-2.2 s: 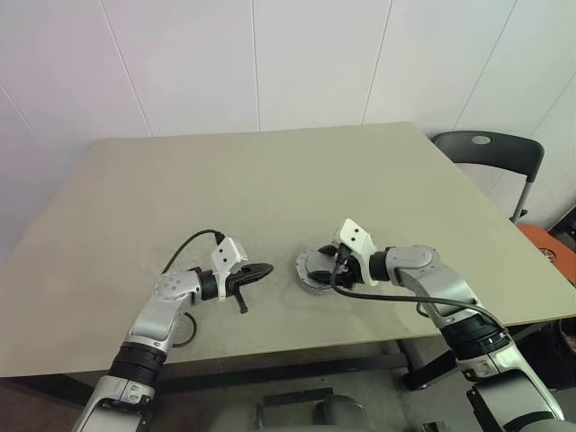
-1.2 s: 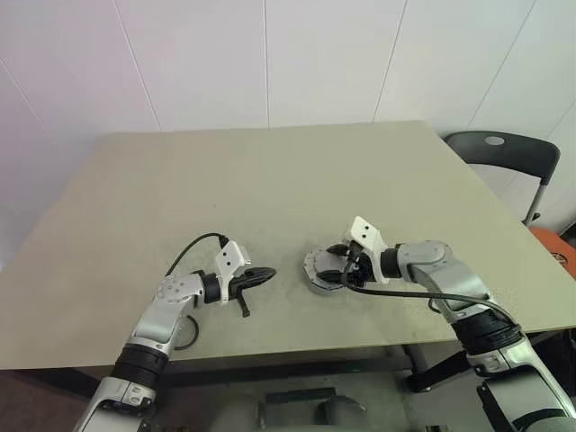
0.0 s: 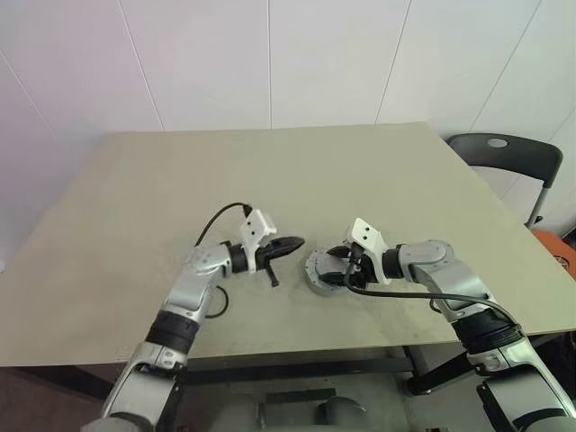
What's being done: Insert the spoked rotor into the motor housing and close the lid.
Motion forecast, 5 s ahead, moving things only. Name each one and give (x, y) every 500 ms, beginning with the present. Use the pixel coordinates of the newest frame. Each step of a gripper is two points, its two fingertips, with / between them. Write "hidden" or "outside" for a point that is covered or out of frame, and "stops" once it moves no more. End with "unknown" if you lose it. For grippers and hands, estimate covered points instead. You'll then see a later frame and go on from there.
round gray motor lid: (328, 267) (328, 268) (328, 269) (330, 270) (326, 269) (320, 261) (324, 245) (327, 217) (307, 204) (298, 201) (294, 198)
gray cylindrical motor housing: (328, 274) (328, 275) (328, 275) (330, 275) (326, 274) (320, 266) (324, 249) (327, 221) (307, 207) (298, 205) (294, 202)
left gripper: (305, 241)/(302, 239) (331, 263)/(329, 261) (321, 269)/(320, 266) (322, 270)/(320, 267) (312, 265)/(310, 264) (294, 253)/(292, 251) (283, 234)/(281, 234) (278, 219)/(276, 222) (289, 191)/(287, 200) (290, 193)/(287, 205) (285, 183)/(284, 197)
right gripper: (318, 277)/(326, 251) (316, 278)/(326, 252) (317, 279)/(328, 252) (329, 272)/(343, 252) (339, 275)/(352, 269) (327, 271)/(333, 275) (324, 247)/(328, 253) (324, 213)/(326, 224) (302, 198)/(304, 210) (294, 196)/(297, 209) (291, 193)/(294, 208)

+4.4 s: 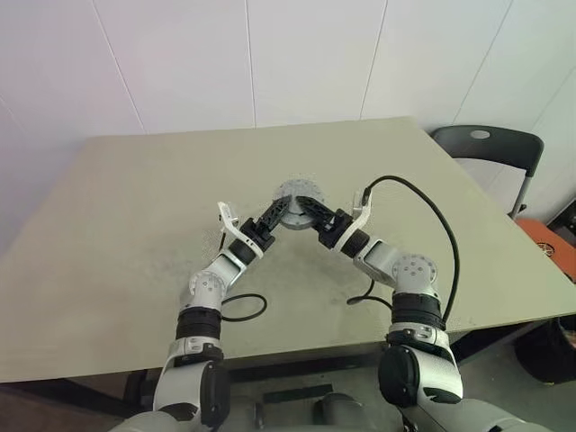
round gray motor lid: (299, 202) (295, 199) (292, 196) (294, 204) (256, 195) (210, 204) (173, 227) (160, 232) (150, 237) hidden (158, 237)
gray cylindrical motor housing: (299, 205) (295, 202) (292, 200) (294, 207) (256, 199) (211, 208) (174, 231) (161, 237) (151, 242) hidden (159, 241)
left gripper: (291, 195)/(288, 207) (286, 185)/(284, 198) (282, 175)/(281, 190) (287, 182)/(284, 197) (244, 178)/(244, 192) (196, 191)/(200, 203) (159, 212)/(166, 225) (147, 210)/(157, 238) (133, 220)/(150, 242) (162, 197)/(188, 202) (219, 199)/(245, 210)
right gripper: (295, 196)/(298, 210) (292, 194)/(294, 208) (288, 191)/(291, 206) (291, 192)/(293, 208) (294, 190)/(294, 208) (292, 189)/(293, 206) (290, 189)/(291, 206) (287, 192)/(289, 209) (288, 195)/(290, 211) (303, 198)/(306, 209) (322, 210)/(339, 204)

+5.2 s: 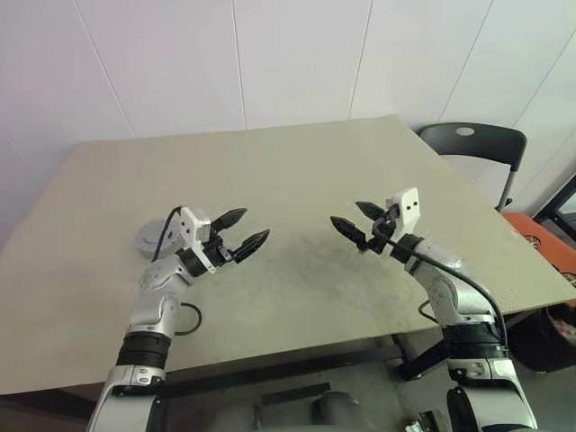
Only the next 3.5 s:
left gripper: (247, 209)/(270, 229) (253, 219)/(274, 246) (260, 221)/(280, 249) (265, 222)/(285, 251) (265, 223)/(286, 251) (265, 224)/(286, 253) (265, 228)/(285, 257) (265, 231)/(283, 260)
right gripper: (330, 217)/(356, 202) (326, 245)/(347, 220) (327, 242)/(347, 217) (327, 239)/(349, 215) stops

